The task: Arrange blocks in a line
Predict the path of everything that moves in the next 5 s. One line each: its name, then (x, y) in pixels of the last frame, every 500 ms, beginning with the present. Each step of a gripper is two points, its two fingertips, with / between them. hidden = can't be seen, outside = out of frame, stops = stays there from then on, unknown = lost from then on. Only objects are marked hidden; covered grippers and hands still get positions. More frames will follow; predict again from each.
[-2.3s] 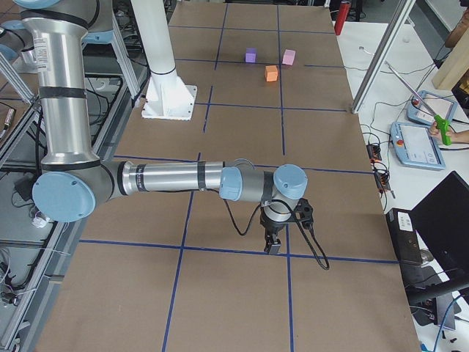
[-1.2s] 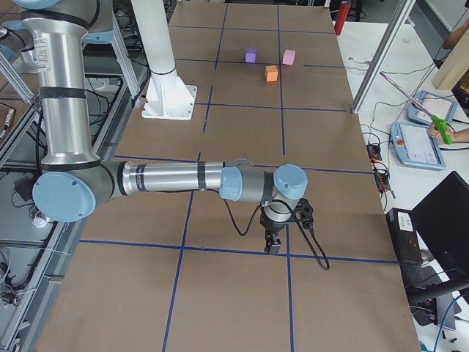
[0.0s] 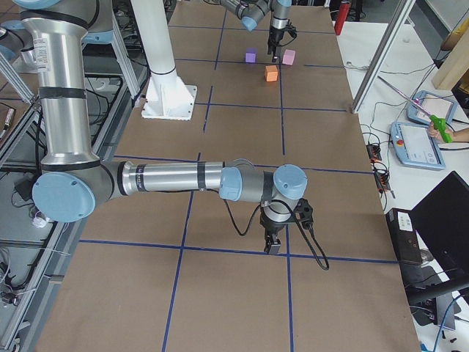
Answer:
orange block: (271, 73) (271, 73) (271, 73) (271, 73) (272, 72) (273, 65) (275, 58) (275, 42) (273, 29) (273, 32) (274, 42)
robot's left gripper: (267, 58)/(271, 65) (266, 65)/(270, 73) (266, 68)/(271, 76) (268, 69)/(272, 77) (268, 70)/(272, 78) (267, 75)/(270, 80) (271, 61)/(272, 66) (271, 33)/(272, 39) (270, 25)/(269, 31) (271, 34)/(272, 39) (273, 45)/(273, 50)

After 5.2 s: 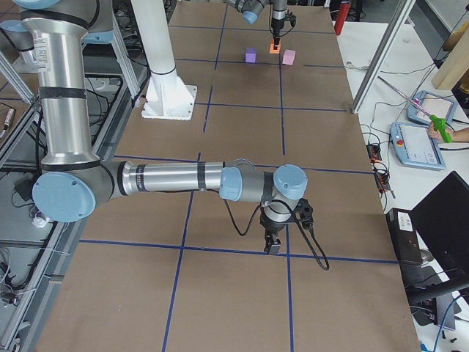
orange block: (275, 47) (273, 51) (271, 55) stops
robot's left gripper: (272, 48)/(272, 52) (269, 53)/(270, 57) (268, 56)/(268, 61) (268, 57)/(268, 61) (268, 54)/(268, 61) (269, 42)/(269, 49) (276, 5)/(276, 13) outside outside outside outside

